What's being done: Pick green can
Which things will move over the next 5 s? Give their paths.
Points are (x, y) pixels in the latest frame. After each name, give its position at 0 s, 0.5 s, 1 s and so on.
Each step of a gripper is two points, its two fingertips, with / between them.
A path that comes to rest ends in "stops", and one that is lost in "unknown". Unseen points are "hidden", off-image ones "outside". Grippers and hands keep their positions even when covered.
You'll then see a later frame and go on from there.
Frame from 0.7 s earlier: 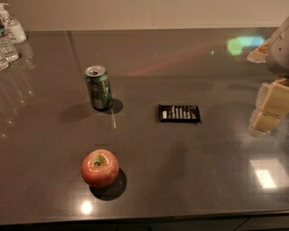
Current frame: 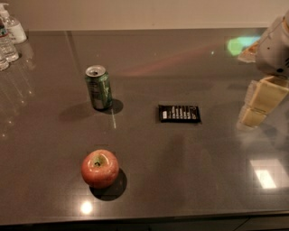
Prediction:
green soda can: (98, 88) (98, 88) (98, 88) (98, 88) (98, 88) (98, 88) (98, 88) (98, 88) (99, 85) (100, 79) (101, 67)
robot gripper: (242, 127)/(239, 58) (215, 119)/(216, 55) (188, 111)/(192, 53) (162, 106)/(170, 52) (137, 108)/(150, 54) (113, 108)/(131, 56) (101, 106)/(121, 60) (95, 103)/(114, 62) (95, 95)/(107, 68) (96, 85)/(102, 71) (98, 74)/(103, 60)

